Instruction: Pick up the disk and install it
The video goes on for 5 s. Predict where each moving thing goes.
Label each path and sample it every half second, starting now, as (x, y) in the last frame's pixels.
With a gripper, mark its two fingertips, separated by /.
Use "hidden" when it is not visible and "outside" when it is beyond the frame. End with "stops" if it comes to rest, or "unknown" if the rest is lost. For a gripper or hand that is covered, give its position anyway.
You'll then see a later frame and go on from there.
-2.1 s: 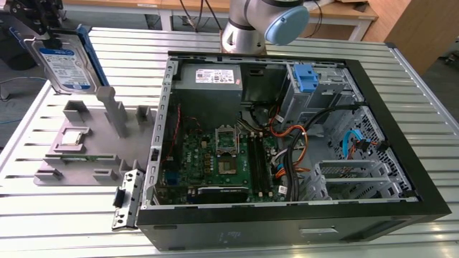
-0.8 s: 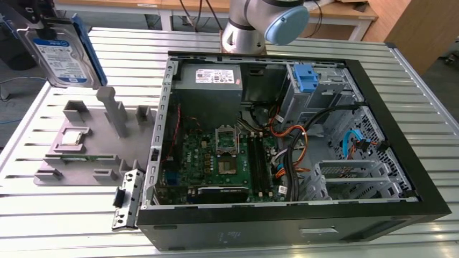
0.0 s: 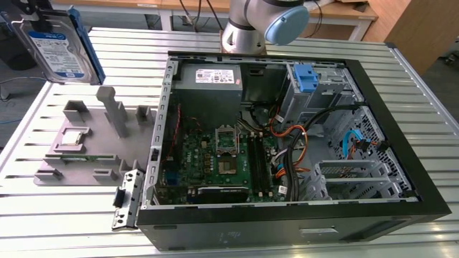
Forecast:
hard disk in blue caddy: (60, 48) (59, 46) (58, 44) (56, 42) (55, 40) (55, 39) (54, 39) (53, 36) (52, 33) (51, 31) (49, 28)
gripper: (52, 23)/(45, 32) (50, 19)/(43, 28) (49, 18)/(42, 26) (48, 17)/(41, 25) (47, 14)/(40, 23) (47, 14)/(40, 23) (47, 14)/(39, 22) (45, 11)/(38, 20) (43, 8)/(36, 16) (41, 3)/(33, 11) outside/(31, 7)

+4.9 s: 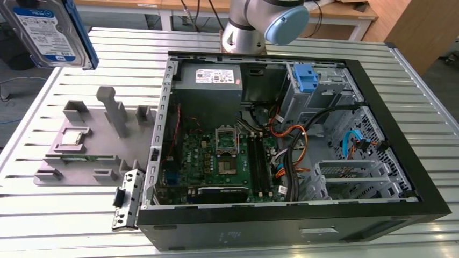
hard disk in blue caddy: (49, 29) (47, 25) (45, 21) (43, 18) (43, 17) (44, 17) (44, 17) (44, 17) (45, 16) (45, 16) (49, 16)
gripper: outside/(31, 8) outside/(28, 3) outside outside outside outside outside outside outside outside outside

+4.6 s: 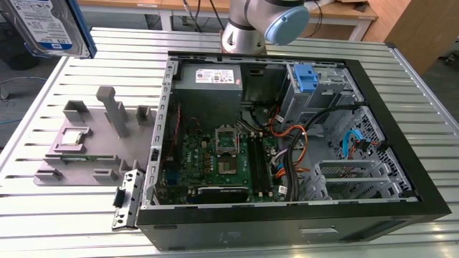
hard disk in blue caddy: (45, 16) (50, 16) (55, 17) (62, 17) (68, 17) (74, 17) (80, 18) (86, 18) (91, 18) (97, 18) (101, 18)

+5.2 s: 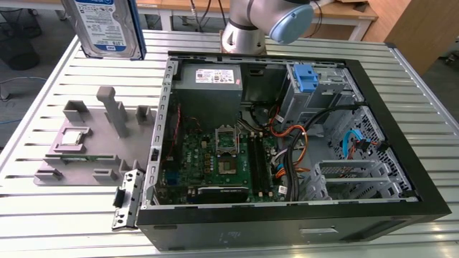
hard disk in blue caddy: (103, 19) (104, 19) (105, 19) (107, 19) (109, 19) (112, 19) (114, 19) (115, 19) (117, 19) (120, 19) (123, 19)

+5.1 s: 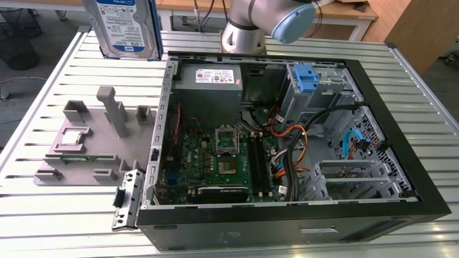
hard disk in blue caddy: (123, 19) (126, 19) (129, 19) (133, 20) (137, 20) (141, 20) (144, 20) (147, 20) (153, 21) (157, 21) (160, 21)

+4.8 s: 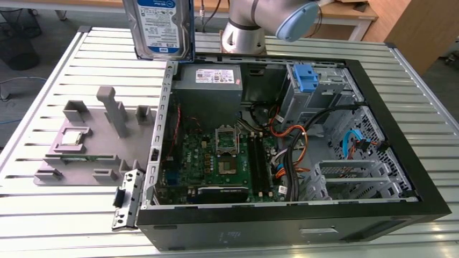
hard disk in blue caddy: (160, 21) (161, 21) (162, 21) (163, 21) (164, 21) (164, 21) (165, 21) (168, 21) (173, 21) (181, 22) (187, 22)

